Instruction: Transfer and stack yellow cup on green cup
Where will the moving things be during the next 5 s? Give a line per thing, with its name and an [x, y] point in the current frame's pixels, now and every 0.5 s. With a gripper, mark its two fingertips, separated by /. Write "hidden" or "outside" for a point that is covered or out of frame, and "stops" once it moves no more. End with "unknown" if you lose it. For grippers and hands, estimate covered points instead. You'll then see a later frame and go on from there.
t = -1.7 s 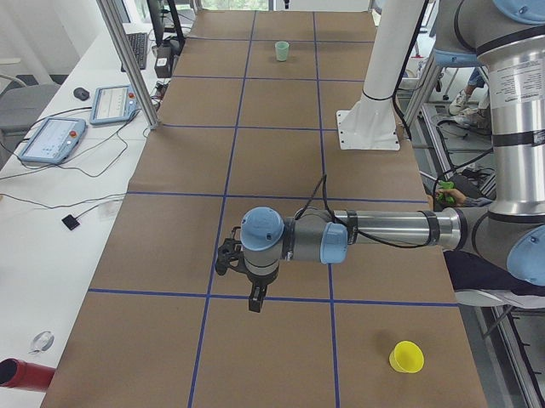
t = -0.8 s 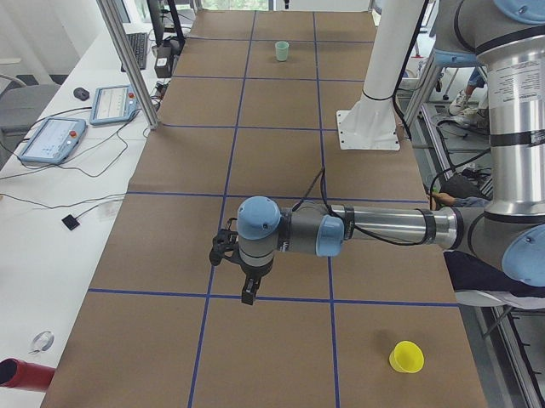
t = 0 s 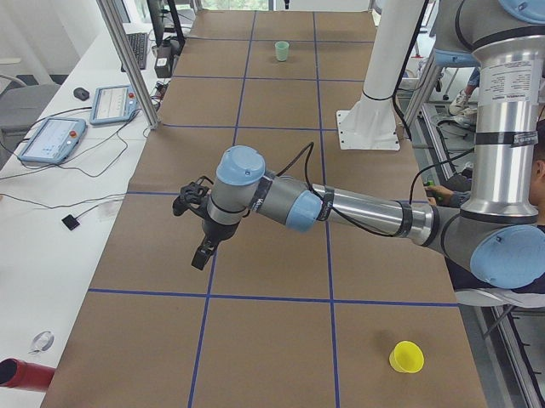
robot's left gripper: [200, 268]/[218, 243] [193, 251]/[205, 224] [186, 239]/[190, 213] [185, 242]/[178, 219] [206, 260]/[186, 244] [244, 283]/[215, 275] [281, 303]/[248, 302] [321, 306]/[289, 315] [348, 313]/[321, 330] [371, 318]/[351, 342] [388, 320]/[375, 348]

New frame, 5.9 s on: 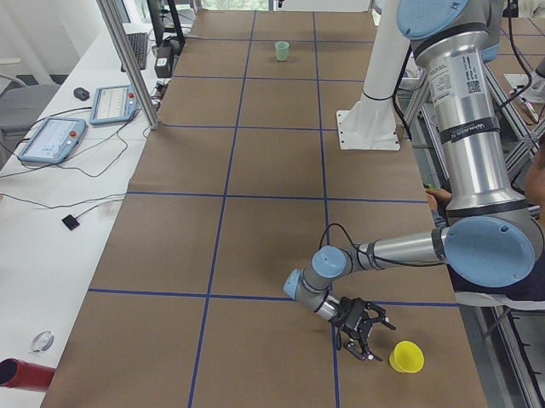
yellow cup: [406, 357] [406, 357] [406, 357] [406, 358] [409, 360] [417, 367] [425, 374] [414, 385] [386, 398] [367, 406] hidden
robot's left gripper: [394, 330]/[381, 358] [400, 334]/[390, 364] [407, 342]/[401, 374] [410, 345]/[405, 377] [410, 348]/[405, 376] [411, 350]/[406, 374] [426, 356]/[419, 381] [436, 385]/outside outside outside outside

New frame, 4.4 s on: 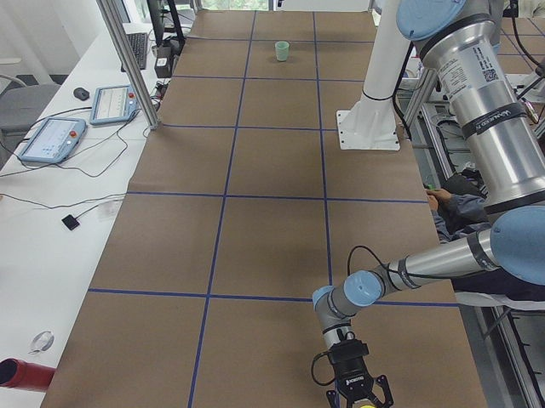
yellow cup: [367, 406] hidden hidden [270, 386] [255, 318] [241, 249] [235, 196] [243, 164] [251, 133] [257, 111] [261, 108]
robot's left gripper: outside outside outside outside/[260, 388] [242, 334]/[243, 311] [226, 263]/[235, 244] [227, 200]/[243, 190] [244, 157]/[262, 153] [248, 133]/[265, 129] [250, 117]/[267, 115] [253, 111]/[270, 110]
robot's right gripper: [280, 10]/[277, 3] [280, 10]/[277, 3] [280, 10]/[277, 3] [280, 10]/[277, 4] [280, 10]/[277, 4] [279, 10]/[276, 4] [279, 8]/[275, 3] [274, 6]/[270, 3] [262, 5]/[258, 3] [254, 21]/[251, 20] [257, 49]/[255, 48]

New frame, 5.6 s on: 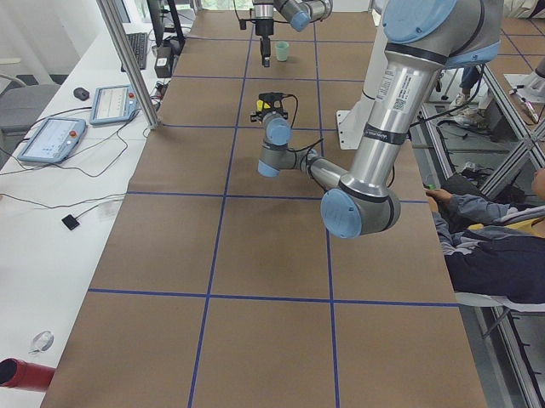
yellow cup: [265, 105] [268, 104] [272, 102] [272, 102] [272, 102] [272, 102] [272, 102] [272, 102] [272, 99] [269, 90] [253, 72]
robot's right gripper: [268, 72]/[266, 69] [268, 84]/[267, 80] [269, 95]/[268, 90] [269, 98]/[268, 91] [272, 101]/[271, 95] [272, 104]/[271, 97] [272, 104]/[271, 100] [271, 102]/[271, 102] [273, 100]/[273, 100] [269, 91]/[269, 91] [248, 70]/[248, 70]

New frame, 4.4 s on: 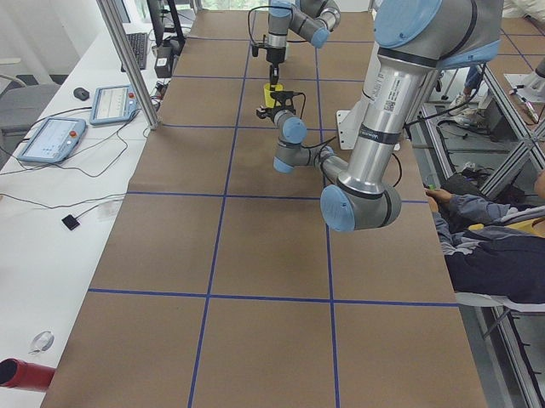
yellow cup: [273, 95] [257, 77] [242, 60] [240, 55] [239, 48] [243, 39] [246, 29] [259, 26] [273, 25] [279, 32] [281, 35]
robot's left gripper: [263, 108]/[283, 107] [255, 108]/[275, 106] [238, 122]/[257, 119] [211, 156]/[229, 152] [191, 192]/[210, 185] [185, 231]/[208, 219] [200, 283]/[219, 260] [225, 309]/[237, 281] [235, 307]/[245, 278] [243, 306]/[254, 277] [244, 305]/[255, 276]
robot's right gripper: [273, 95]/[273, 95] [253, 77]/[253, 76] [242, 60]/[242, 59] [240, 54]/[240, 54] [239, 49]/[239, 48] [240, 39]/[240, 38] [245, 30]/[245, 29] [256, 23]/[256, 23] [273, 25]/[273, 25] [280, 31]/[280, 30] [283, 35]/[282, 35]

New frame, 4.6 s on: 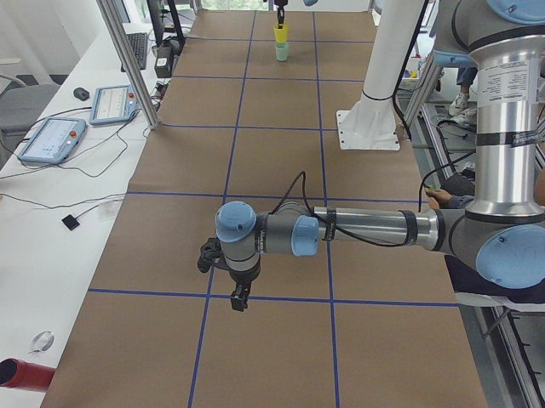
yellow cup: [281, 34] [281, 35] [282, 37] [282, 40] [282, 46] stops
robot's right gripper: [281, 33]/[281, 33] [283, 36]/[283, 35] [283, 37]/[283, 36] [282, 37]/[282, 37] [281, 38]/[281, 37] [279, 38]/[277, 33] [275, 24]/[273, 16] [275, 7]/outside [280, 9]/[280, 1] stops

